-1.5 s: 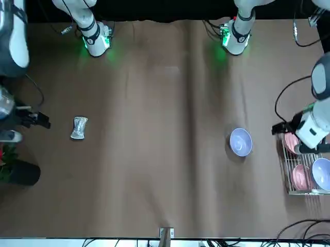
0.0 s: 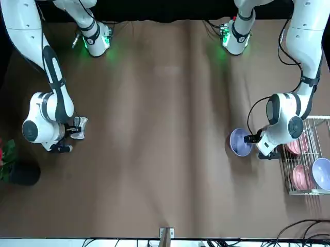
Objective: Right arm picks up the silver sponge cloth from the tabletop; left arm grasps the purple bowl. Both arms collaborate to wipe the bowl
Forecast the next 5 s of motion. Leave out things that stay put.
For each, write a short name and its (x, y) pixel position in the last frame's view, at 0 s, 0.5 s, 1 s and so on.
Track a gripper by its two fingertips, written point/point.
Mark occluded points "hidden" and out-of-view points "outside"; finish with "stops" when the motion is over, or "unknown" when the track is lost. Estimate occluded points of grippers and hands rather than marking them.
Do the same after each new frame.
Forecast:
silver sponge cloth: (79, 128) (80, 127) (78, 128) (72, 132) (79, 132) (94, 129) (109, 126) (133, 127) (152, 131) (157, 132) (157, 132)
purple bowl: (241, 142) (242, 141) (235, 142) (211, 137) (192, 134) (178, 133) (164, 133) (159, 133) stops
left gripper: (81, 128)/(81, 131) (83, 128)/(82, 130) (82, 129)/(81, 132) (75, 133)/(75, 136) (82, 132)/(82, 135) (98, 129)/(97, 132) (113, 125)/(113, 128) (138, 125)/(137, 128) (157, 128)/(156, 130) (161, 129)/(161, 132) (162, 131)/(161, 134)
right gripper: (244, 137)/(245, 142) (247, 138)/(248, 141) (242, 138)/(242, 141) (217, 132)/(217, 135) (197, 129)/(197, 132) (182, 129)/(183, 131) (167, 128)/(168, 130) (162, 128)/(163, 130) stops

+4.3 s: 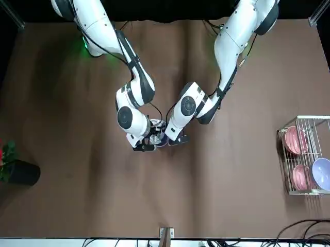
silver sponge cloth: (157, 132) (157, 132) (158, 132) (158, 132) (158, 133) (158, 133) (158, 133) (158, 132) (157, 131) (155, 126) (143, 127)
left gripper: (161, 129)/(161, 131) (162, 130)/(161, 133) (162, 132)/(161, 135) (162, 132)/(161, 135) (162, 133)/(161, 135) (161, 133)/(161, 135) (162, 132)/(161, 135) (162, 131)/(162, 134) (162, 130)/(162, 132) (160, 127)/(159, 130) (147, 131)/(146, 134)

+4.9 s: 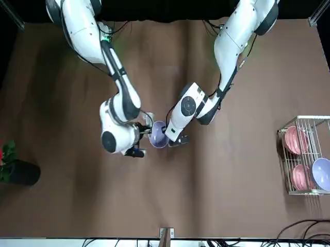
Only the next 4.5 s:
silver sponge cloth: (147, 125) (115, 141) (91, 139) (79, 137) (78, 139) stops
purple bowl: (159, 134) (173, 145) (209, 152) (237, 152) (244, 149) (241, 150) stops
left gripper: (152, 129)/(151, 132) (116, 145)/(115, 149) (91, 143)/(91, 148) (80, 141)/(79, 146) (78, 142)/(77, 148) (68, 151)/(68, 155) (42, 141)/(40, 146) (30, 108)/(28, 113) (25, 92)/(23, 97) (25, 93)/(23, 97)
right gripper: (162, 129)/(163, 131) (177, 139)/(177, 142) (213, 145)/(214, 148) (243, 147)/(244, 149) (251, 146)/(251, 149) (248, 151)/(249, 156) (255, 151)/(256, 157) (253, 133)/(255, 140) (254, 122)/(256, 130) (256, 119)/(258, 126)

